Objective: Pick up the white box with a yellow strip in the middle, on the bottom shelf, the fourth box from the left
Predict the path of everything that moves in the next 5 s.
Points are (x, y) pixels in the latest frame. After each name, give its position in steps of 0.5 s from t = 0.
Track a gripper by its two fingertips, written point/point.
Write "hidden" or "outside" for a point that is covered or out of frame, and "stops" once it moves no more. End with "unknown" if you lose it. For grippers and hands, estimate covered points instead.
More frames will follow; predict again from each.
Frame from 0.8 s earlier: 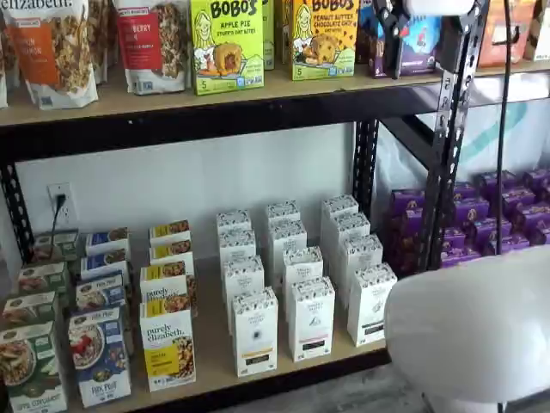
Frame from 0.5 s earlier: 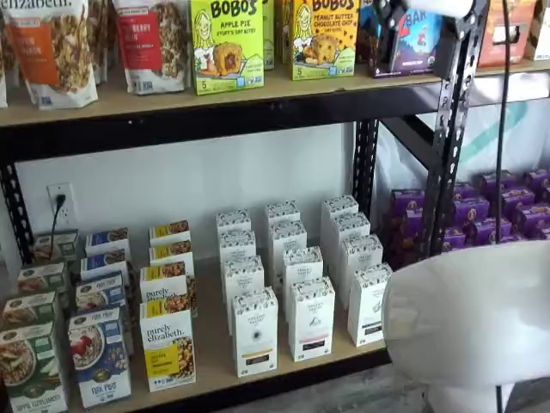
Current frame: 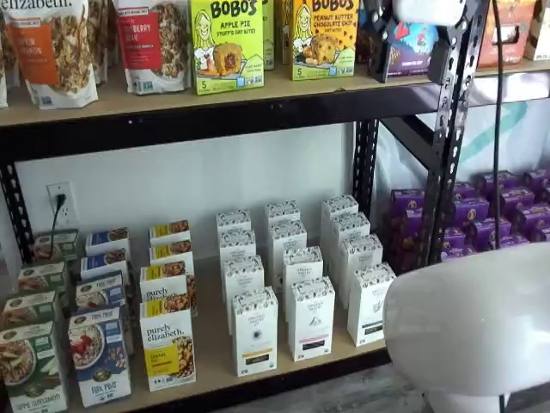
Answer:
gripper: (381, 73)/(434, 77) (368, 94)/(419, 93) (352, 120)/(399, 119) (334, 165)/(379, 160) (311, 195)/(354, 189) (295, 213)/(336, 208) (275, 236)/(314, 231) (263, 250)/(299, 245) (261, 268)/(297, 262) (262, 278)/(296, 272) (262, 283)/(295, 277)

